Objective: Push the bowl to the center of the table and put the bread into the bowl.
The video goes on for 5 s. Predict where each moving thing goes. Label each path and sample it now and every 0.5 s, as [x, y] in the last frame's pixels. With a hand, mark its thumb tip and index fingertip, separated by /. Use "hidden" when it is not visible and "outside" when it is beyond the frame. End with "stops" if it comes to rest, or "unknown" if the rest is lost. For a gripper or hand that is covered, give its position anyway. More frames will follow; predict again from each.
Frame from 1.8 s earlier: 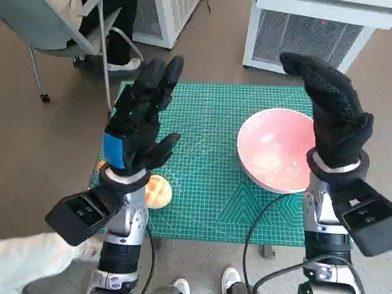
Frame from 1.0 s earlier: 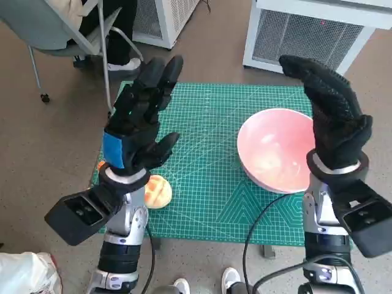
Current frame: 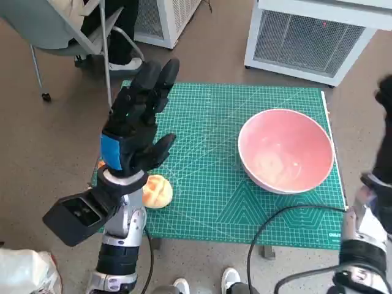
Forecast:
pink bowl: [284, 151] [284, 151] [284, 151] [273, 152] [248, 148] [228, 146] [225, 145] stops
left robot hand: [173, 137]/[175, 62] [168, 137]/[170, 62] [165, 135]/[167, 62] [160, 140]/[160, 68] [150, 144]/[146, 72] [143, 146]/[136, 73] [127, 145]/[116, 78] [104, 141]/[99, 82] [97, 144]/[102, 94] [100, 147]/[103, 101] [111, 155]/[112, 113]
right robot hand: [391, 132]/[381, 86] [391, 132]/[384, 113] [376, 135]/[350, 126] [339, 128]/[315, 124] [313, 115]/[290, 113] [294, 100]/[271, 101] [298, 86]/[274, 86] [331, 62]/[288, 47] [355, 92]/[285, 48] [360, 117]/[280, 59] [356, 122]/[277, 62]

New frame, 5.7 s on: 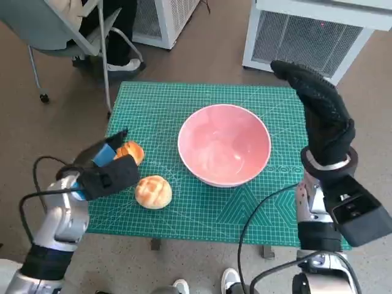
oblong ridged bread: [121, 162] [120, 160] [120, 156] [121, 151] [141, 118] [166, 96] [208, 118] [211, 146] [218, 147] [224, 144] [225, 143]
left robot hand: [129, 168]/[127, 131] [130, 167]/[125, 132] [131, 164]/[126, 132] [132, 160]/[129, 129] [153, 133]/[154, 96] [176, 116]/[184, 75] [210, 137]/[230, 104] [206, 160]/[235, 130] [203, 156]/[235, 113] [175, 159]/[198, 103] [144, 182]/[164, 131]
right robot hand: [351, 124]/[274, 65] [349, 125]/[273, 68] [347, 127]/[271, 70] [347, 127]/[269, 72] [350, 128]/[272, 72] [353, 129]/[274, 73] [355, 131]/[276, 75] [358, 132]/[279, 76] [357, 134]/[278, 77] stops

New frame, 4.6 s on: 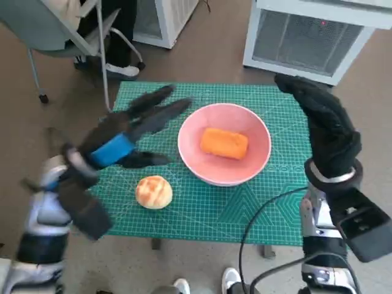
round bread bun: [154, 192] [154, 192] [154, 192] [154, 192] [153, 192] [151, 184] [163, 155] [198, 131] [221, 140] [223, 156] [224, 164]
left robot hand: [168, 160]/[189, 102] [138, 187]/[157, 138] [141, 200]/[163, 156] [145, 208]/[169, 171] [145, 206]/[170, 176] [143, 196]/[165, 172] [154, 171]/[175, 144] [188, 147]/[211, 120] [212, 153]/[237, 131] [213, 164]/[239, 141] [213, 160]/[237, 125]
right robot hand: [357, 135]/[277, 78] [359, 134]/[277, 79] [356, 132]/[275, 79] [360, 133]/[277, 79] [362, 134]/[278, 79] [361, 136]/[278, 80] [361, 135]/[277, 80] [361, 135]/[278, 80] [360, 138]/[279, 82] [358, 144]/[281, 85] [356, 146]/[282, 87]

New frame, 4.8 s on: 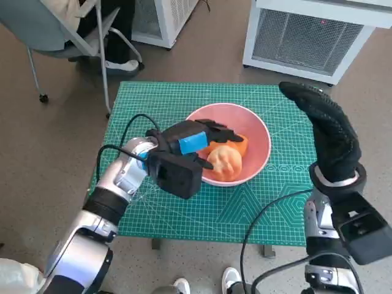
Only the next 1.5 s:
left robot hand: [212, 167]/[241, 140] [215, 149]/[230, 103] [209, 137]/[209, 72] [197, 134]/[188, 59]

